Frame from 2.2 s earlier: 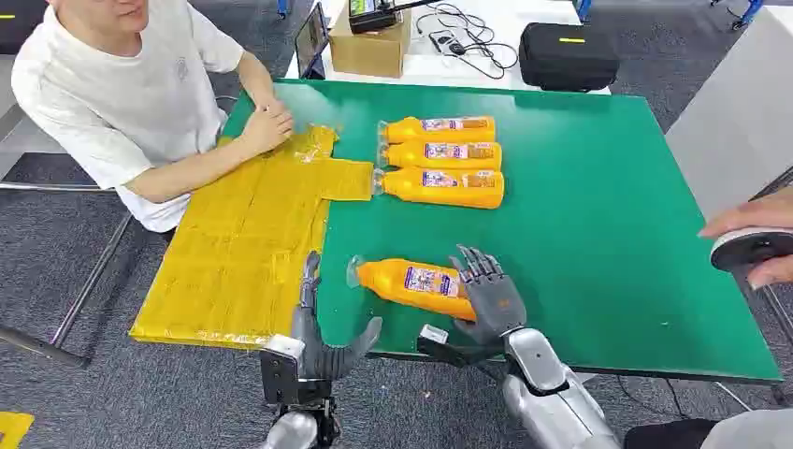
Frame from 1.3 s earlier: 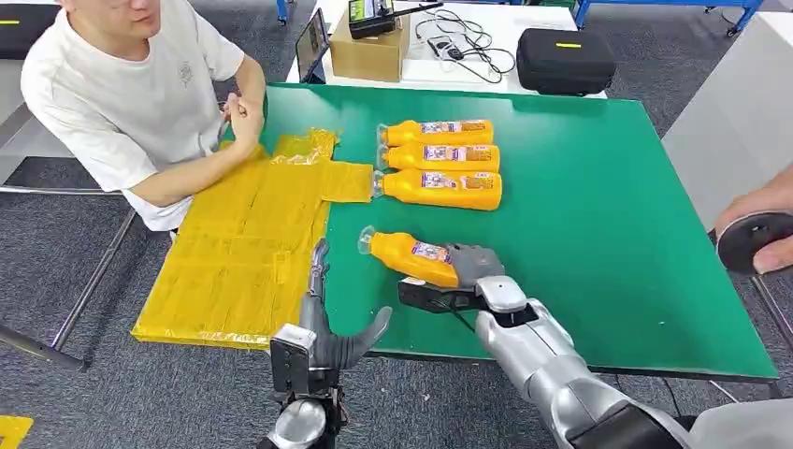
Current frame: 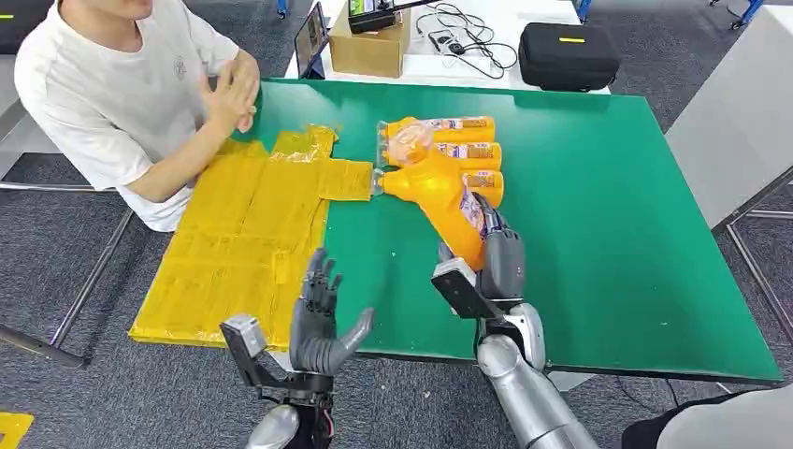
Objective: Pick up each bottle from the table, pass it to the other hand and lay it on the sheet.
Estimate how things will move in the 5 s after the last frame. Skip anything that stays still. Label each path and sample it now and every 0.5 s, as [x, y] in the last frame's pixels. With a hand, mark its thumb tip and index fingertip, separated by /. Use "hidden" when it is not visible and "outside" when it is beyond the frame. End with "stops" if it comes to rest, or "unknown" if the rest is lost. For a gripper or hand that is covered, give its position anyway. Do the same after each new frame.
orange detergent bottle: [446, 205] [373, 259] [360, 283] [347, 306] [335, 324] [323, 321] [312, 318] [306, 314] [306, 311] [311, 295] [286, 248]
white and black handheld scanner: hidden hidden hidden hidden hidden hidden hidden hidden hidden [776, 166] [665, 203]
left robot hand: [370, 311]/[322, 251] [362, 344]/[330, 259] [360, 348]/[332, 269] [359, 352]/[335, 278] [358, 354]/[336, 285] [355, 343]/[330, 283] [353, 332]/[325, 280] [344, 331]/[319, 279] [344, 329]/[320, 277] [347, 300]/[278, 290] [318, 254]/[259, 242]
right robot hand: [442, 248]/[473, 196] [383, 309]/[393, 247] [378, 326]/[379, 264] [374, 342]/[365, 280] [368, 357]/[353, 293] [357, 363]/[344, 289] [346, 368]/[335, 285] [357, 375]/[327, 283] [368, 372]/[330, 282] [389, 382]/[389, 291] [432, 366]/[437, 282]
human hand of seated person on the left: [204, 78]/[230, 62] [195, 91]/[212, 74] [196, 91]/[222, 85] [197, 91]/[232, 95] [200, 93]/[240, 103] [207, 100]/[239, 103] [214, 107]/[238, 103] [211, 110]/[230, 104] [203, 112]/[223, 108] stops
human hand of seated person on the right: [232, 105]/[242, 128] [232, 105]/[238, 127] [226, 103]/[233, 125] [219, 100]/[227, 123] [215, 98]/[223, 121] [219, 99]/[224, 120] [223, 99]/[226, 119] [224, 93]/[213, 98] stops
human hand with red bracelet: outside outside outside outside outside outside outside outside [762, 217]/[727, 236] [788, 180]/[734, 151] [667, 155]/[618, 161]

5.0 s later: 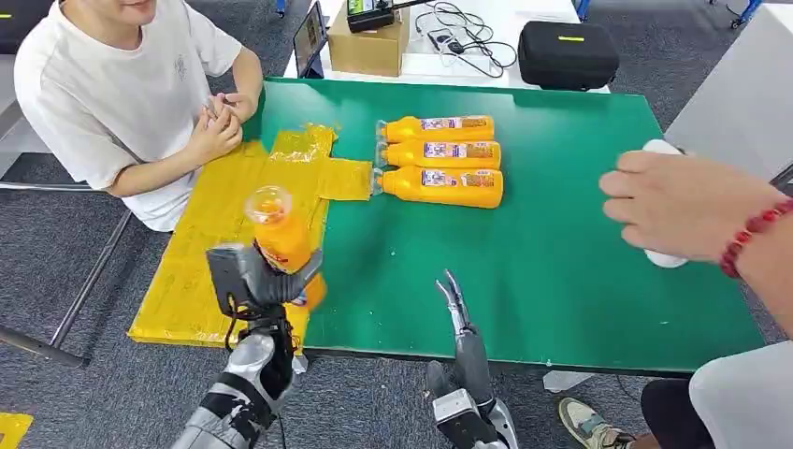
orange detergent bottle: [286, 248] [296, 258] [291, 255] [289, 254] [289, 254] [264, 228] [250, 195] [253, 169] stops
orange detergent bottle: [440, 187] [440, 187] [444, 192] [450, 201] [456, 272] [452, 284] [451, 281] [448, 275] [447, 270] [446, 265] [442, 252]
white and black handheld scanner: [665, 203] [626, 216] [660, 178] [726, 112] hidden hidden hidden [748, 154] [747, 147] [746, 138] hidden
left robot hand: [318, 254]/[259, 242] [310, 274]/[315, 233] [308, 274]/[309, 225] [310, 275]/[301, 215] [335, 248]/[308, 189] [339, 252]/[286, 177] [338, 280]/[275, 195] [342, 308]/[278, 222] [349, 309]/[287, 223] [357, 304]/[297, 218] [356, 301]/[295, 219]
right robot hand: [432, 366]/[437, 282] [423, 363]/[423, 283] [416, 363]/[417, 285] [411, 361]/[415, 285] [416, 364]/[423, 291] [397, 377]/[407, 296] [406, 358]/[419, 276] [439, 315]/[457, 242] [450, 300]/[461, 239] [455, 292]/[456, 243] [449, 285]/[455, 238]
human hand of seated person on the left: [203, 112]/[227, 108] [201, 109]/[227, 117] [288, 128]/[320, 144] [428, 164]/[463, 195] [405, 189]/[427, 209] [281, 181]/[303, 195] [210, 162]/[232, 172] [205, 115]/[227, 121] [213, 113]/[233, 117] [224, 123]/[242, 126] [226, 125]/[244, 127]
human hand of seated person on the right: [221, 96]/[209, 102] [211, 99]/[206, 112] [216, 105]/[215, 117] [228, 112]/[232, 124] [218, 114]/[218, 125] [204, 115]/[204, 128] [205, 112]/[205, 127] [210, 108]/[210, 122] [220, 109]/[225, 122] [231, 112]/[242, 123] [229, 112]/[244, 123]
human hand with red bracelet: [667, 155]/[618, 161] [613, 171]/[575, 186] [666, 139]/[603, 163] [776, 77]/[669, 109] outside outside outside [742, 186]/[698, 151] [742, 173]/[700, 144] [741, 157]/[703, 135] [761, 160]/[741, 119]

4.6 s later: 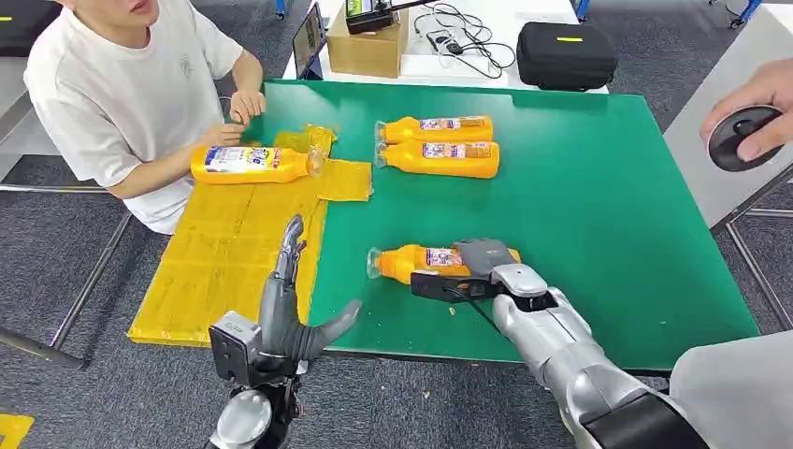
orange detergent bottle: [446, 264] [441, 249] [445, 229] [453, 235] [406, 289] [379, 316] [370, 313] [372, 293] [370, 291] [368, 289] [363, 289]
left robot hand: [358, 303]/[299, 217] [355, 301]/[295, 219] [352, 301]/[292, 228] [366, 326]/[317, 253] [380, 344]/[335, 260] [384, 349]/[338, 259] [379, 342]/[330, 273] [390, 351]/[348, 288] [385, 342]/[343, 281] [380, 333]/[337, 273] [374, 330]/[329, 273]
right robot hand: [456, 290]/[455, 244] [448, 283]/[455, 237] [444, 271]/[466, 227] [437, 280]/[476, 242] [403, 335]/[432, 284] [385, 366]/[406, 304] [378, 365]/[395, 299] [372, 344]/[403, 288] [369, 339]/[399, 285] [367, 334]/[394, 283] [365, 332]/[387, 280]
human hand with red bracelet: [741, 154]/[704, 133] [766, 161]/[751, 115] [786, 167]/[788, 102] outside outside outside outside outside outside outside outside

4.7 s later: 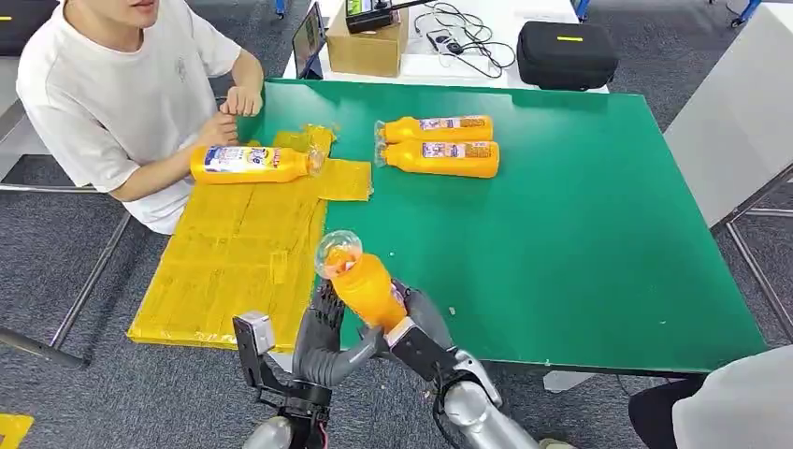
orange detergent bottle: [367, 288] [360, 289] [353, 291] [341, 288] [336, 281] [341, 285] [343, 292] [341, 296] [339, 299] [319, 273] [318, 239]
left robot hand: [378, 330]/[335, 270] [371, 329]/[325, 274] [363, 329]/[315, 278] [362, 330]/[312, 281] [362, 330]/[312, 280] [358, 334]/[313, 281] [359, 335]/[314, 285] [365, 330]/[312, 287] [371, 326]/[310, 290] [354, 297]/[287, 271] [322, 263]/[305, 219]
right robot hand: [365, 332]/[393, 282] [364, 332]/[383, 278] [363, 332]/[373, 275] [355, 340]/[365, 282] [342, 334]/[366, 285] [341, 329]/[372, 290] [346, 338]/[372, 290] [352, 348]/[368, 284] [357, 359]/[365, 278] [350, 362]/[356, 281] [339, 373]/[342, 289]

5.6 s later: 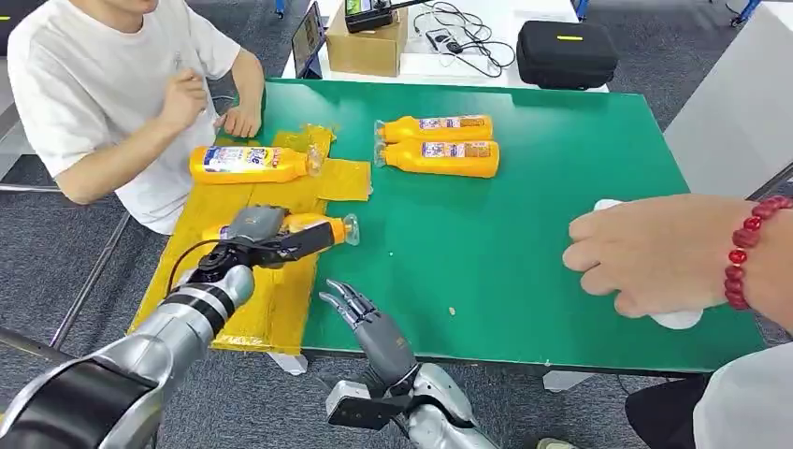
orange detergent bottle: [254, 164] [254, 164] [254, 164] [254, 164] [254, 164] [255, 162] [262, 156] [262, 148] [260, 146] stops
orange detergent bottle: [278, 236] [280, 240] [282, 245] [283, 247] [283, 247] [276, 235] [249, 185] [253, 176] [251, 173] stops
orange detergent bottle: [439, 159] [448, 174] [458, 190] [457, 232] [451, 280] [451, 279] [451, 272] [450, 259] [446, 255] [440, 253] [436, 253]
white and black handheld scanner: [644, 263] hidden hidden hidden hidden [780, 109] [745, 114] [754, 127] hidden hidden hidden
left robot hand: [295, 251]/[285, 208] [294, 260]/[293, 210] [293, 270]/[300, 211] [299, 244]/[286, 180] [302, 215]/[251, 147] [283, 264]/[209, 191] [296, 284]/[221, 207] [302, 280]/[228, 200] [323, 284]/[254, 201] [346, 291]/[284, 204] [364, 298]/[307, 207]
right robot hand: [317, 378]/[321, 294] [318, 382]/[319, 300] [319, 387]/[317, 305] [319, 388]/[322, 302] [334, 385]/[345, 297] [413, 372]/[414, 302] [455, 353]/[451, 288] [452, 339]/[451, 271] [445, 338]/[443, 270] [438, 340]/[434, 272] [433, 336]/[428, 269]
human hand of seated person on the left: [182, 72]/[202, 78] [289, 108]/[310, 123] [396, 144]/[419, 167] [436, 155]/[461, 181] [397, 164]/[421, 192] [242, 213]/[262, 243] [207, 155]/[224, 178] [196, 114]/[210, 128] [173, 147]/[183, 160] [147, 198]/[154, 212] [127, 233]/[130, 248]
human hand of seated person on the right: [217, 123]/[228, 133] [225, 121]/[236, 133] [233, 120]/[243, 134] [230, 123]/[242, 136] [220, 130]/[234, 139] [213, 135]/[231, 139] [215, 133]/[234, 140] [201, 121]/[207, 135] [196, 128]/[194, 142] [192, 139]/[184, 151] [189, 148]/[175, 159]
human hand with red bracelet: [616, 210]/[571, 228] [679, 199]/[651, 187] [743, 188]/[730, 146] outside outside [779, 126]/[765, 87] [733, 135]/[705, 105] [754, 148]/[713, 122] outside outside outside

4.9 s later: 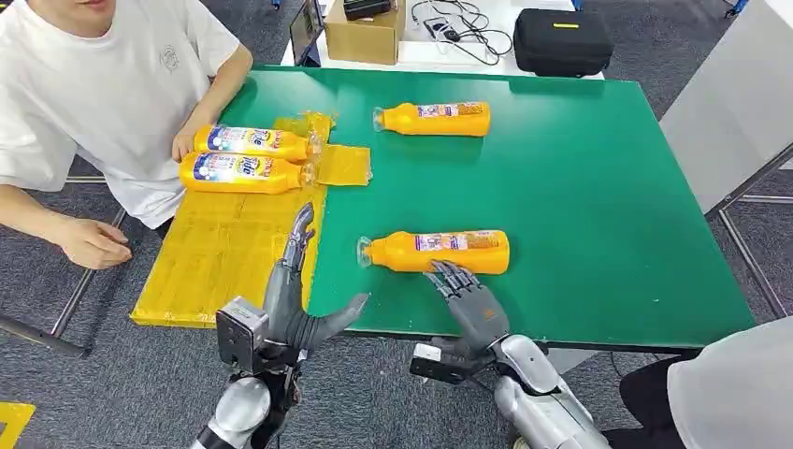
orange detergent bottle: [436, 252] [437, 256] [437, 258] [437, 258] [437, 258] [437, 258] [436, 257] [430, 250] [420, 238] [427, 227] [366, 278]
white and black handheld scanner: hidden hidden hidden hidden [701, 126] [688, 137] [683, 131] [708, 118] [753, 102] [788, 151] hidden
left robot hand: [365, 296]/[309, 206] [359, 303]/[302, 211] [356, 305]/[299, 213] [355, 304]/[299, 211] [361, 305]/[308, 210] [373, 305]/[326, 207] [380, 303]/[336, 208] [383, 300]/[340, 205] [383, 296]/[341, 201] [358, 302]/[303, 232] [368, 341]/[319, 272]
right robot hand: [432, 341]/[426, 274] [436, 313]/[435, 248] [439, 297]/[442, 233] [453, 292]/[457, 228] [461, 286]/[472, 220] [449, 288]/[465, 225] [450, 282]/[460, 225] [447, 279]/[457, 228] [442, 280]/[454, 231] [431, 278]/[460, 234] [377, 331]/[406, 279]
human hand of seated person on the left: [126, 239]/[130, 254] [127, 208]/[132, 222] [147, 178]/[152, 191] [175, 163]/[180, 175] [175, 166]/[180, 178] stops
human hand with red bracelet: outside outside outside outside [699, 148]/[657, 126] [684, 162]/[648, 137] [677, 155]/[653, 126] [709, 128]/[677, 109] [767, 88]/[715, 88] [788, 155]/[772, 118] outside

